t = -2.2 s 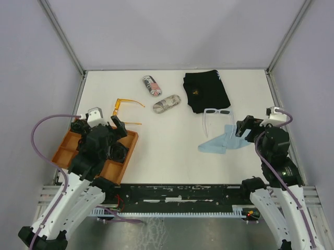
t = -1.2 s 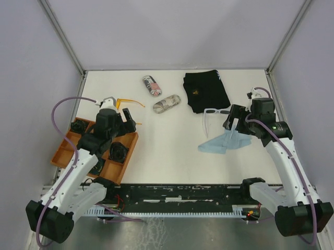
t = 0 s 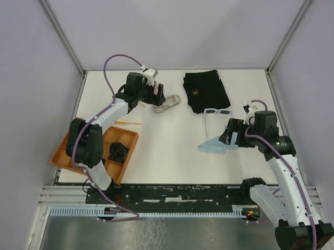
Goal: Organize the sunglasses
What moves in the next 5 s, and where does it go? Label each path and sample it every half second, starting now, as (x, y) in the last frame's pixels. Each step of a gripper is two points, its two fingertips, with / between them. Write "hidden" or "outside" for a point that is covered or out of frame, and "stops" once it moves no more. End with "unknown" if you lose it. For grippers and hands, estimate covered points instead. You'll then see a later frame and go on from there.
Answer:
map-print glasses case: (166, 104) (166, 104) (167, 104) (168, 105) (168, 110) (169, 121) (176, 148) (181, 140) (186, 119) (184, 112) (184, 110)
robot's left gripper: (152, 95)/(165, 100) (161, 97)/(172, 105) (161, 100)/(171, 109) (165, 102)/(172, 109) (165, 105)/(172, 110) (165, 118)/(174, 123) (171, 148)/(178, 153) (177, 141)/(183, 145) (182, 118)/(186, 125) (182, 110)/(183, 118) (182, 107)/(182, 116)
robot's right gripper: (220, 138)/(235, 140) (219, 140)/(234, 141) (218, 140)/(233, 142) (218, 140)/(233, 142) (218, 140)/(233, 142) (221, 137)/(236, 141) (218, 141)/(232, 146) (211, 138)/(220, 141) (214, 122)/(216, 115) (205, 115)/(203, 103) (188, 118)/(188, 105)

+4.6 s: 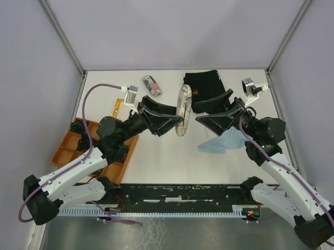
map-print glasses case: (183, 110) (184, 109) (183, 109) (182, 109) (181, 113) (185, 117) hidden (178, 128) (175, 129) (175, 131) (175, 132)
robot's left gripper: (181, 109)/(183, 117) (183, 108)/(183, 116) (183, 109)/(183, 117) (175, 109)/(181, 114) (167, 112)/(178, 116) (148, 111)/(163, 115) (119, 119)/(137, 119) (119, 125)/(137, 125) stops
robot's right gripper: (197, 116)/(196, 103) (187, 119)/(186, 106) (185, 117)/(185, 108) (185, 113)/(190, 108) (181, 116)/(189, 113) (191, 120)/(201, 115) (184, 134)/(190, 123) (179, 131)/(180, 120) (176, 131)/(175, 121) (175, 135)/(175, 120) (174, 138)/(176, 123)

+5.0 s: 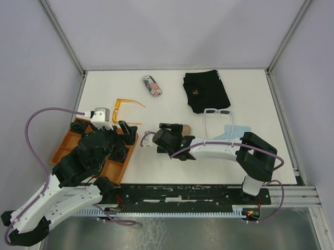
map-print glasses case: (175, 132) (176, 134) (176, 134) (176, 134) (176, 134) (175, 132) (175, 126) (176, 123) stops
robot's left gripper: (118, 126)/(136, 126) (122, 127)/(140, 128) (134, 132)/(151, 134) (135, 135)/(152, 138) (135, 136)/(151, 138) (136, 136)/(152, 139) (135, 136)/(151, 139) (136, 135)/(152, 138) (135, 135)/(151, 137) (137, 137)/(153, 139) (138, 138)/(154, 140)
robot's right gripper: (174, 140)/(176, 124) (172, 145)/(180, 130) (191, 131)/(204, 129) (189, 134)/(197, 133) (189, 131)/(193, 131) (190, 129)/(190, 129) (190, 123)/(190, 123) (189, 120)/(194, 119) (200, 109)/(209, 109) (211, 130)/(218, 131) (204, 144)/(212, 144)

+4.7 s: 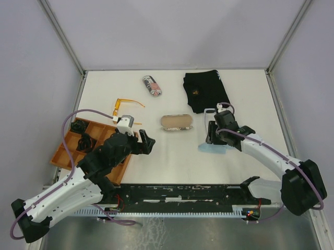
light blue cleaning cloth: (214, 145) (214, 145) (212, 147) (204, 152) (202, 153) (202, 154) (202, 154) (202, 154) (202, 153) (200, 152) (198, 151)
robot's right gripper: (207, 140)/(214, 140) (202, 146)/(212, 145) (199, 147)/(210, 147) (185, 161)/(196, 160) (170, 159)/(181, 158) (201, 148)/(210, 149) (204, 155)/(211, 156) (205, 155)/(209, 156) (206, 153)/(206, 153) (198, 150)/(198, 150) (186, 139)/(186, 139)

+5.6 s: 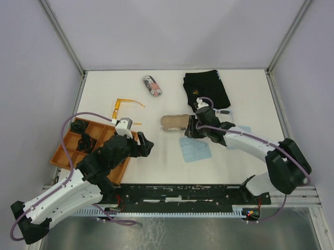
light blue cleaning cloth: (195, 149) (195, 149) hidden hidden (184, 158) stops
robot's right gripper: (186, 133)/(190, 133) (185, 154)/(189, 152) (183, 159)/(188, 157) (177, 166)/(183, 164) (169, 172)/(175, 168) (189, 153)/(191, 152) (186, 158)/(188, 156) (185, 159)/(188, 157) (187, 157)/(187, 157) (186, 155)/(186, 155) (186, 155)/(188, 153)

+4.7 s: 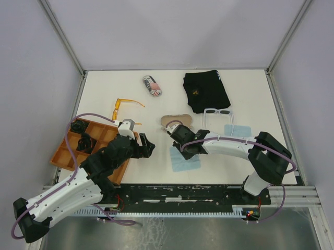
robot's left gripper: (139, 144)/(154, 145) (139, 144)/(154, 145) (139, 144)/(154, 145) (139, 144)/(154, 145) (141, 144)/(155, 145) (152, 147)/(163, 148) (160, 147)/(168, 148) (166, 147)/(172, 148) (167, 149)/(173, 150) (169, 149)/(174, 150) (171, 149)/(176, 150)

